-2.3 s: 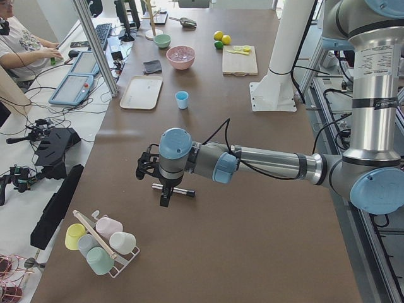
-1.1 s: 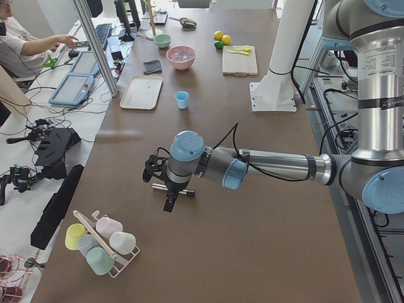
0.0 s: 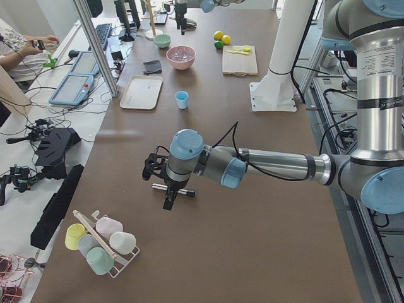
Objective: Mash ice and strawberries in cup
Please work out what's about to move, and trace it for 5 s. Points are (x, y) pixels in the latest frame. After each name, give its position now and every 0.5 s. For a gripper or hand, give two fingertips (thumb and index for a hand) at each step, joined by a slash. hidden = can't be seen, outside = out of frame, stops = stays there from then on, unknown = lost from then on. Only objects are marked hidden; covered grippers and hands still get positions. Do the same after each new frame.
hand on the left: (35, 42)/(42, 50) (17, 38)/(21, 39) (1, 35)/(2, 29) outside outside outside outside outside outside outside outside
hand on the right: (53, 43)/(59, 42) (41, 45)/(47, 44) (30, 47)/(37, 45) stops
robot's right gripper: (186, 45)/(182, 39) (188, 58)/(184, 53) (183, 63)/(180, 57) (184, 62)/(180, 57) (187, 64)/(183, 58) (189, 64)/(186, 58) (190, 66)/(187, 61) (189, 65)/(187, 61) (187, 63)/(186, 61) (185, 60)/(184, 58) (178, 54)/(177, 52)

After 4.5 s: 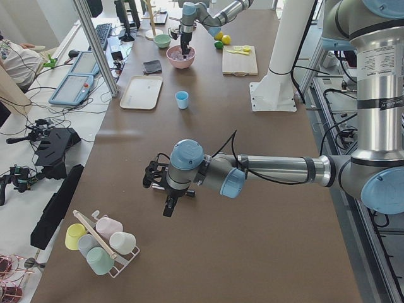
clear ice cube: (185, 56) (181, 64) (177, 71) (177, 80) (179, 88) hidden hidden hidden hidden hidden hidden
robot's right gripper: (185, 60)/(183, 58) (178, 54)/(177, 53) (176, 71)/(176, 69) (178, 88)/(177, 85) (179, 94)/(179, 91) (182, 96)/(181, 93) (174, 88)/(173, 80) (164, 63)/(162, 56) (168, 47)/(169, 40) (174, 44)/(175, 37) (177, 48)/(180, 40)

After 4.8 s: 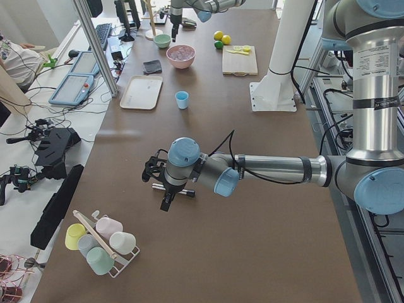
robot's right gripper: (176, 45)/(178, 38) (180, 52)/(183, 44) (181, 54)/(184, 46) (181, 55)/(184, 47) stops

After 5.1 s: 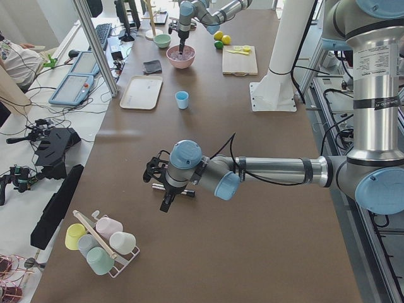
clear ice cube: (181, 54) (180, 53) (180, 52) (180, 55) (179, 60) (179, 65) (179, 72) (180, 81) (181, 90) hidden hidden
robot's right gripper: (183, 57)/(184, 50) (183, 57)/(184, 53) (182, 56)/(183, 53) (182, 54)/(182, 52) (180, 51)/(180, 49) (180, 61)/(181, 59) (181, 80)/(181, 78) (184, 91)/(184, 89) (182, 94)/(183, 91) (182, 95)/(182, 92) (178, 93)/(180, 85)

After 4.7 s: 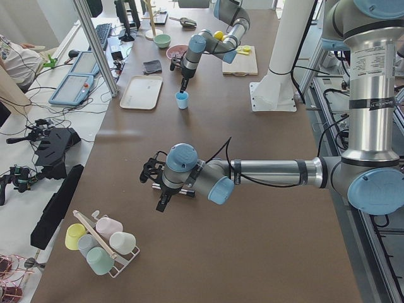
robot's left gripper: (161, 206)/(170, 187) (161, 206)/(170, 186) (161, 205)/(171, 185) (160, 204)/(170, 185) (160, 203)/(170, 184) (160, 201)/(169, 182) (158, 197)/(167, 178) (157, 195)/(166, 176) stops
robot's right gripper: (182, 95)/(182, 92) (175, 87)/(176, 78) (179, 64)/(179, 57) (188, 59)/(186, 52) (189, 58)/(186, 50) (190, 58)/(187, 50) (191, 59)/(189, 51) (193, 61)/(191, 53) (194, 61)/(192, 53) stops

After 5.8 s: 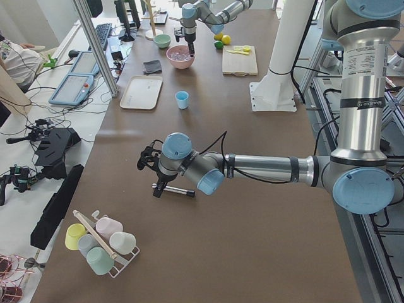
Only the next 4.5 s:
clear ice cube: (191, 56) (189, 52) (187, 50) (183, 64) (179, 77) (179, 88) (181, 93) (181, 96) hidden hidden
robot's left gripper: (158, 193)/(167, 174) (158, 192)/(167, 173) (158, 192)/(167, 173) (158, 192)/(167, 174) (159, 191)/(167, 173) (158, 191)/(167, 172) (159, 190)/(167, 172) (159, 189)/(167, 171) (156, 180)/(165, 162) (161, 159)/(168, 144)
robot's right gripper: (193, 60)/(193, 57) (193, 59)/(192, 57) (186, 54)/(186, 51) (176, 58)/(176, 55) (174, 79)/(175, 76) (179, 91)/(180, 89) (180, 96)/(181, 93) (180, 97)/(181, 94) (176, 95)/(178, 88) (170, 66)/(172, 59)

